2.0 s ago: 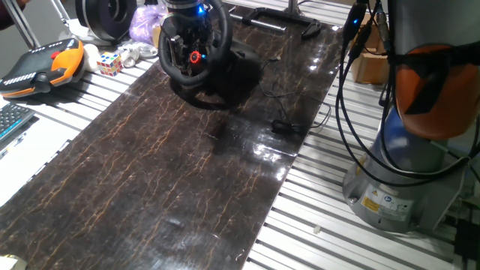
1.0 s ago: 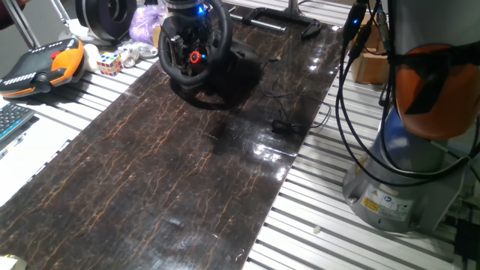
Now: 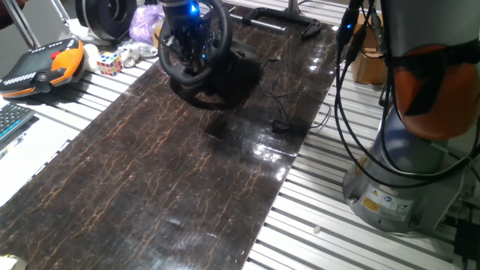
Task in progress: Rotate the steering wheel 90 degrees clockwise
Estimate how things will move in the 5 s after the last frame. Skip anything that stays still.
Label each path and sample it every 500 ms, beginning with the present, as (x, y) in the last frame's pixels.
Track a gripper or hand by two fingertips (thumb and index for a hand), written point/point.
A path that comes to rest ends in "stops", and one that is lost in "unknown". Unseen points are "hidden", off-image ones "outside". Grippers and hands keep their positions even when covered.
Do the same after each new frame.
gripper: (192, 68)/(198, 63) (195, 65)/(195, 65) (197, 63)/(197, 63) (198, 60)/(199, 60) (200, 59)/(200, 59) (205, 55)/(205, 55) stops

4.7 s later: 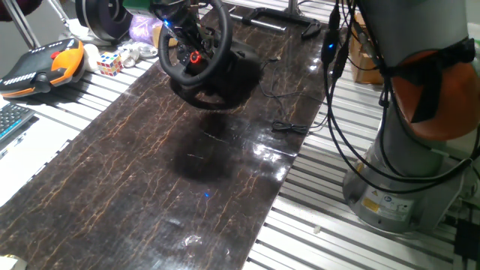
gripper: (208, 54)/(208, 54) (208, 53)/(208, 53) (209, 51)/(209, 51) (216, 38)/(216, 38) (221, 32)/(221, 32) (225, 29)/(225, 29) (224, 29)/(224, 29) (222, 29)/(222, 29) (222, 29)/(222, 29) (222, 29)/(222, 29) (220, 24)/(224, 23)

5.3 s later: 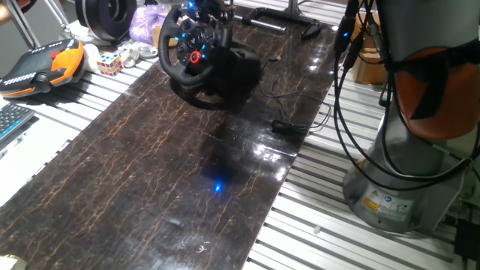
human hand: (25, 5)/(30, 1) (27, 7)/(33, 2) (29, 8)/(35, 2) (29, 8)/(36, 3) (29, 8)/(36, 3) (29, 8)/(36, 3) (30, 8)/(36, 3) (30, 8)/(37, 3) stops
gripper: (215, 23)/(227, 23) (208, 25)/(232, 25) (211, 29)/(233, 30) (214, 33)/(234, 34) (217, 36)/(234, 36) (221, 37)/(232, 36) (222, 37)/(231, 37) (220, 37)/(230, 37) (221, 38)/(231, 38) (222, 40)/(231, 41) (220, 43)/(230, 45)

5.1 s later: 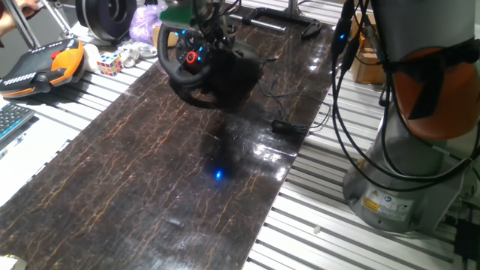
gripper: (220, 44)/(229, 45) (219, 45)/(228, 47) (218, 48)/(227, 50) (217, 50)/(225, 53) (215, 47)/(224, 50) (215, 51)/(224, 54) (214, 51)/(222, 55) (212, 52)/(220, 57) (210, 52)/(219, 58) (204, 45)/(224, 58) (206, 31)/(232, 41)

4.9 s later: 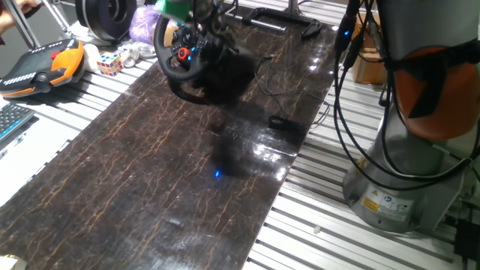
gripper: (205, 33)/(230, 44) (212, 23)/(236, 28) (218, 27)/(233, 27) (220, 30)/(229, 29) (219, 33)/(228, 34) (216, 35)/(225, 37) (216, 39)/(224, 41) (215, 44)/(222, 46) (213, 47)/(220, 49) (211, 49)/(218, 52) (209, 46)/(220, 50)

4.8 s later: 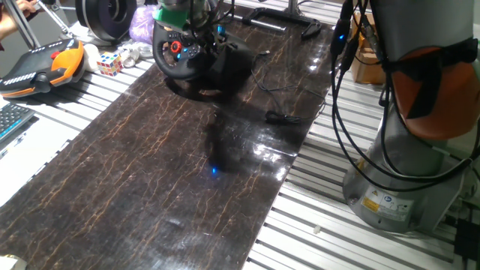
human hand: (32, 11)/(37, 6) (28, 7)/(33, 3) (24, 4)/(31, 1) outside outside outside outside (24, 3)/(31, 0) (27, 5)/(34, 1) (30, 6)/(36, 2) (32, 8)/(38, 4)
gripper: (210, 48)/(218, 51) (207, 38)/(226, 42) (207, 25)/(235, 26) (210, 24)/(238, 20) (212, 24)/(236, 18) (218, 23)/(230, 21) (217, 24)/(226, 23) (216, 26)/(225, 26) (219, 29)/(228, 30) (219, 33)/(228, 35) (218, 38)/(227, 40)

